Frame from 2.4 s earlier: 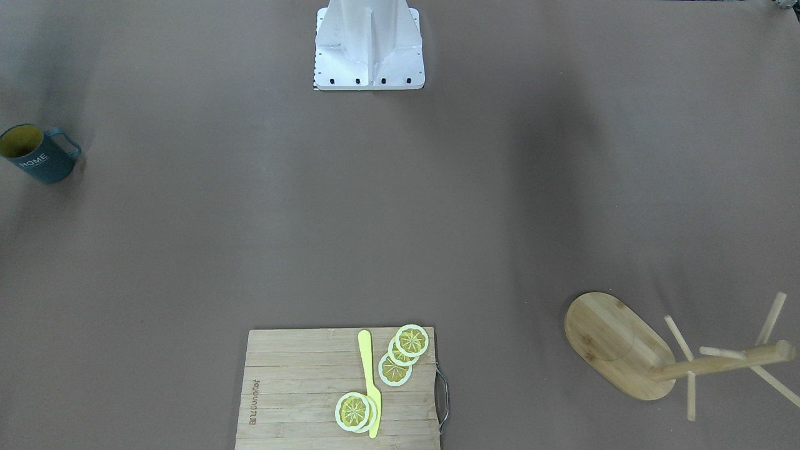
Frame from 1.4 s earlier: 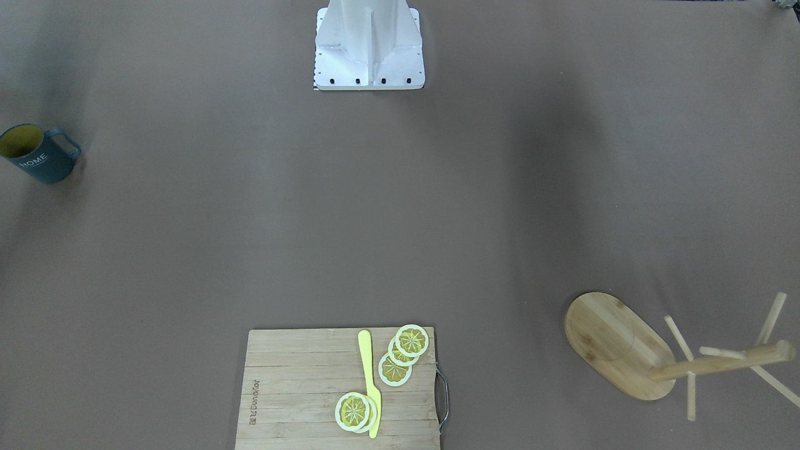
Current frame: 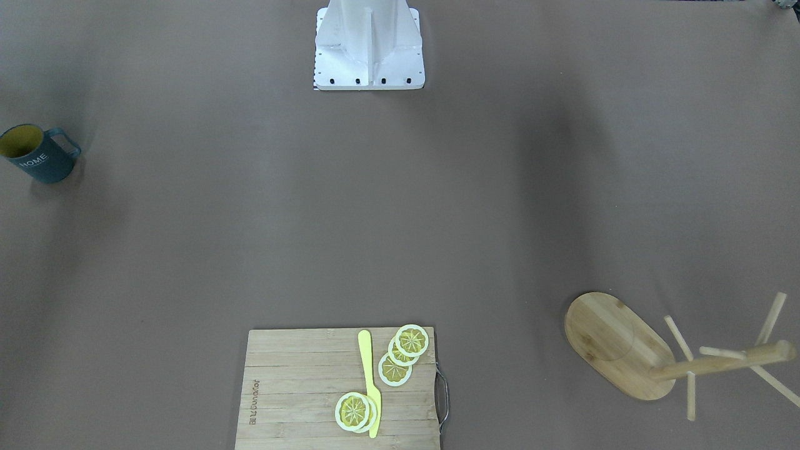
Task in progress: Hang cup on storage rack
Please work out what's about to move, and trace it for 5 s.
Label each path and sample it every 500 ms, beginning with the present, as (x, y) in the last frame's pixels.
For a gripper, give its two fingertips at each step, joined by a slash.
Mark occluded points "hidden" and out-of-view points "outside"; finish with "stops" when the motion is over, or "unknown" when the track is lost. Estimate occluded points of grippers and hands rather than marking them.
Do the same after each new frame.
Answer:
blue mug with yellow interior: (40, 154) (40, 154) (40, 154) (40, 154) (40, 154) (40, 154) (40, 154) (43, 158) (54, 174) (68, 189) (162, 211)
robot's right gripper: outside outside outside outside outside (8, 139)/outside (12, 143)/outside (2, 149)/outside (8, 156)/(6, 157) (33, 185)/(31, 185) (114, 204)/(112, 205)

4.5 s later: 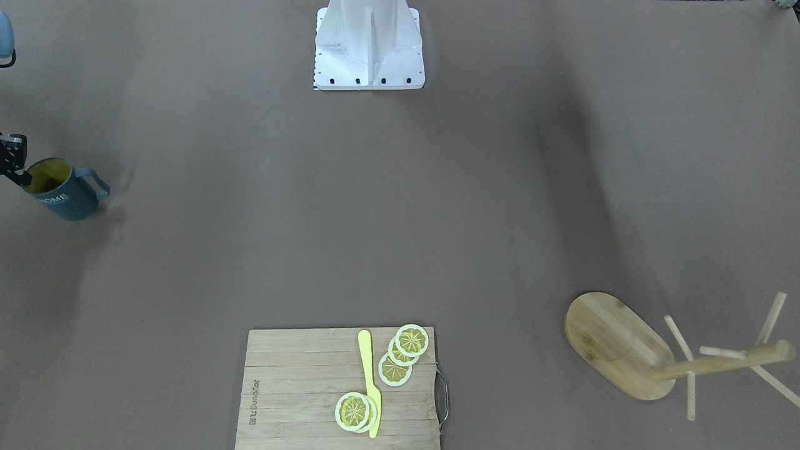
blue mug with yellow interior: (65, 189) (159, 210) (246, 220) (312, 206) (351, 194) (360, 199) (368, 203) stops
robot's left gripper: outside outside outside outside outside outside outside outside outside outside outside/(749, 151)
robot's right gripper: (32, 184)/(30, 184) (111, 204)/(109, 204) (217, 206)/(215, 206) (291, 183)/(289, 182) (334, 171)/(333, 170) (349, 179)/(348, 178) (352, 180)/(350, 179) (355, 183)/(348, 178) (346, 198)/(309, 180) (256, 217)/(205, 206) (92, 233)/(29, 233)

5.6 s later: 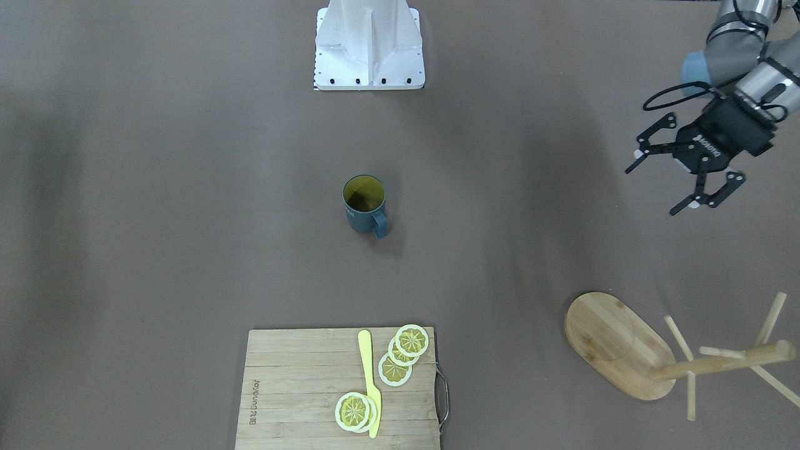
blue mug with yellow interior: (365, 205) (365, 205) (365, 205) (365, 205) (364, 205) (363, 204) (361, 204) (358, 203) (356, 200) (354, 197) (352, 194)
robot's left gripper: (671, 212)/(630, 174) (541, 245)/(509, 206) (477, 252)/(449, 216) (436, 246)/(413, 211) (417, 249)/(398, 219) (400, 248)/(383, 222) (394, 247)/(378, 223) (389, 242)/(375, 221) (379, 230)/(376, 224) (374, 222)/(373, 220) (370, 216)/(368, 215)

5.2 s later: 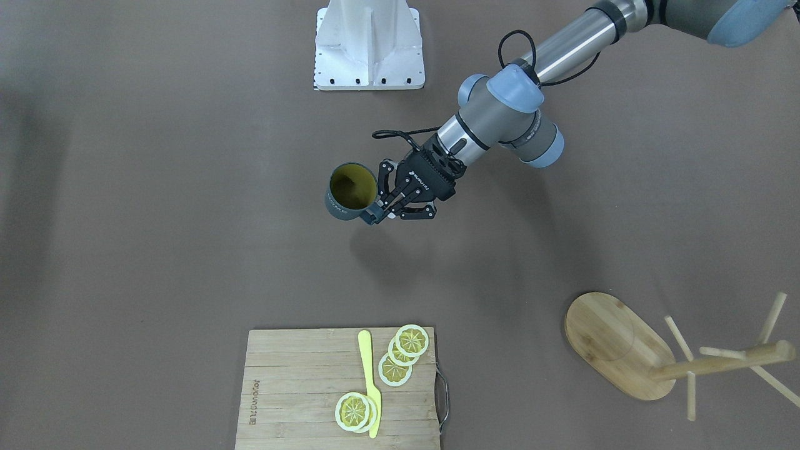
blue mug with yellow interior: (351, 193) (374, 218) (396, 243) (425, 266) (483, 275) (541, 284) (591, 298) (627, 319) (660, 338) (685, 352) (700, 357)
robot's left gripper: (374, 220)/(373, 218) (387, 229)/(386, 227) (407, 246)/(406, 245) (436, 264)/(435, 264) (459, 274)/(459, 274) (513, 273)/(514, 274) (559, 272)/(561, 273) (594, 296)/(597, 297) (603, 313)/(606, 314) (637, 328)/(640, 329) (649, 333)/(652, 334)

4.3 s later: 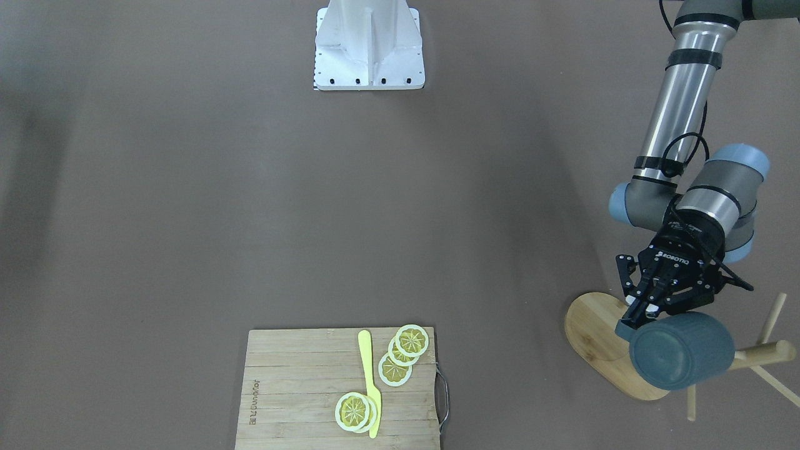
blue mug with yellow interior: (680, 350) (695, 355) (701, 357) (701, 355) (700, 354) (696, 353) (697, 359) (702, 369) (699, 364) (696, 359) (695, 357)
robot's left gripper: (627, 324)/(630, 325) (647, 332)/(650, 333) (653, 332)/(656, 334) (655, 330)/(658, 331) (651, 330)/(654, 331) (644, 329)/(647, 330) (633, 324)/(656, 334) (618, 310)/(676, 334) (615, 305)/(673, 329) (618, 285)/(677, 307) (619, 254)/(682, 270)

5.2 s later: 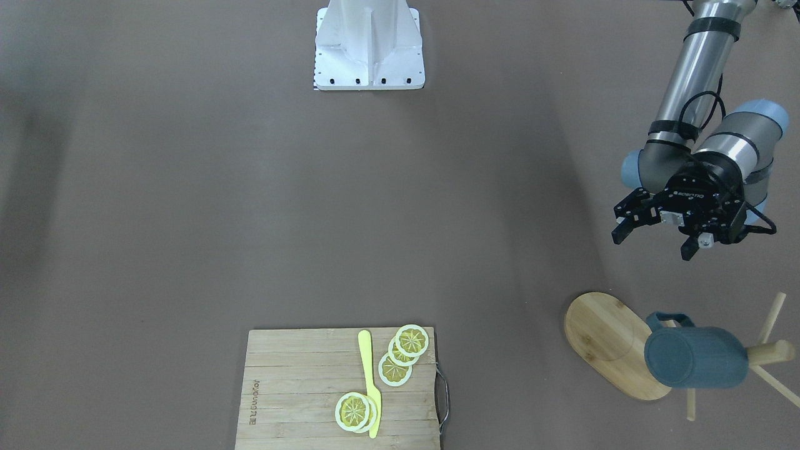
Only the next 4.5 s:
robot's left gripper: (618, 241)/(682, 254) (593, 211)/(641, 204) (603, 198)/(617, 163) (641, 213)/(622, 171) (686, 235)/(645, 200) (774, 252)/(717, 222) outside outside outside outside

